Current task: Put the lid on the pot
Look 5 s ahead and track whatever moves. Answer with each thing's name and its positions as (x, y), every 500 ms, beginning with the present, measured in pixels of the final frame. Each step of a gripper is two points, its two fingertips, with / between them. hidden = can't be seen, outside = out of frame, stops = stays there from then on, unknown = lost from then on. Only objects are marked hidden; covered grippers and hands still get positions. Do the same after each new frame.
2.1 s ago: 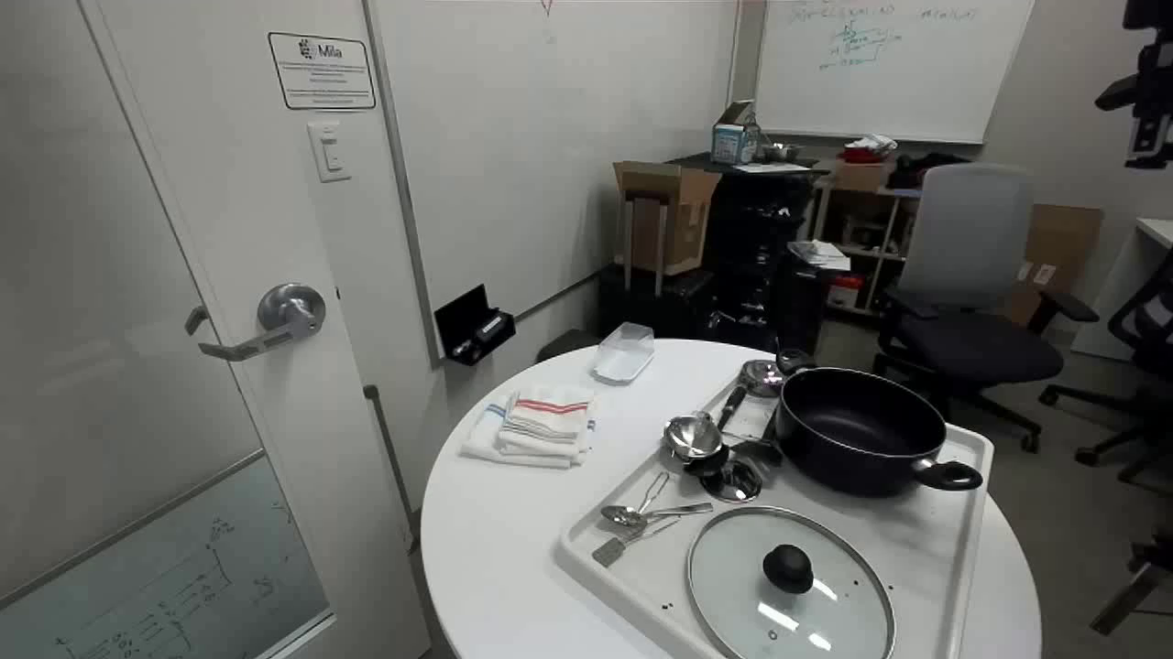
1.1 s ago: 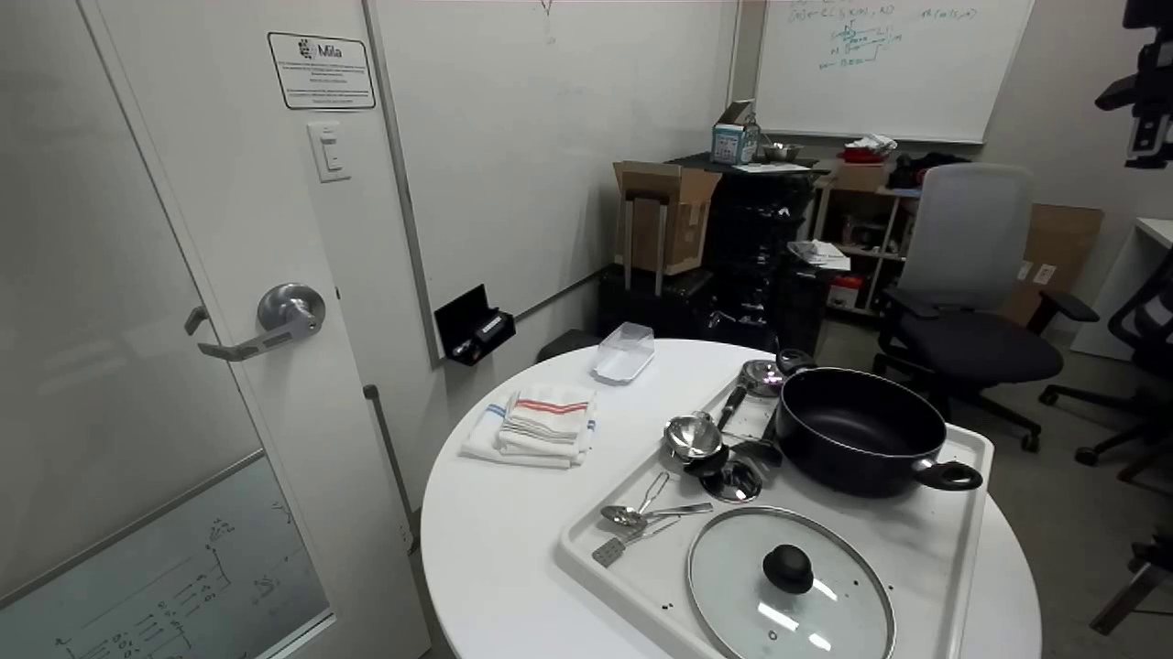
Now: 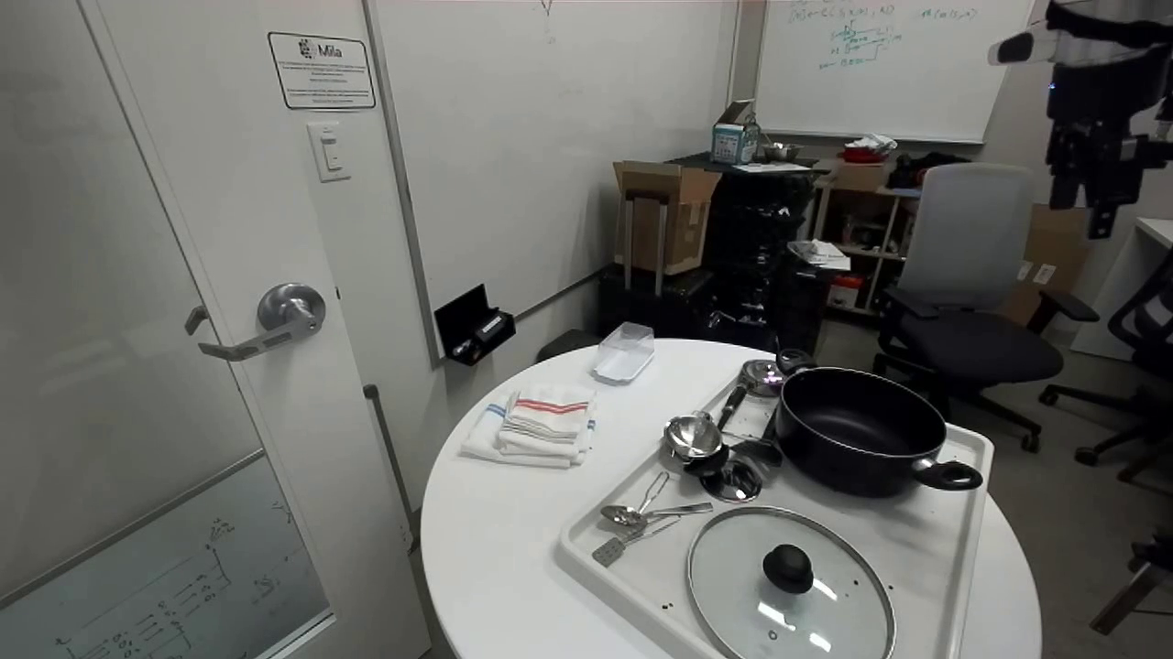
glass lid with black knob: (790, 588) (790, 588) (790, 588) (790, 588) (790, 588) (790, 588) (790, 588) (790, 588) (786, 586) (785, 584) (795, 564)
gripper: (1061, 205)/(1090, 236) (1005, 287)/(1061, 325) (951, 374)/(1020, 418) (888, 433)/(959, 483) (839, 470)/(905, 521) (805, 504)/(869, 555) (773, 521)/(832, 572) (762, 533)/(816, 582) (771, 547)/(801, 574) (769, 548)/(800, 575) (778, 517)/(810, 545)

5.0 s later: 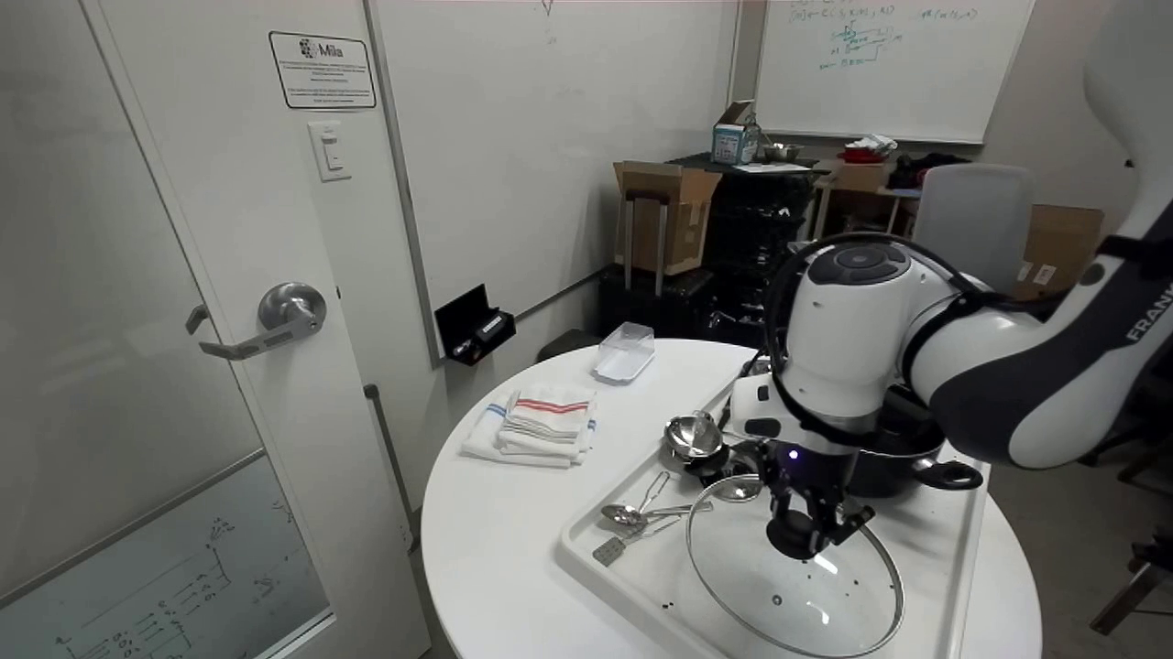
glass lid with black knob: (795, 564) (806, 498) (818, 440) (832, 399) (849, 382) (867, 373) (871, 381) (868, 387) (868, 392) (869, 399) (868, 404)
gripper: (778, 517)/(810, 545) (795, 455)/(824, 481) (809, 395)/(830, 418) (830, 359)/(844, 379) (851, 343)/(860, 360) (870, 340)/(877, 356) (873, 351)/(880, 367) (869, 359)/(875, 375) (869, 362)/(875, 378) (871, 370)/(877, 386) (868, 375)/(874, 391)

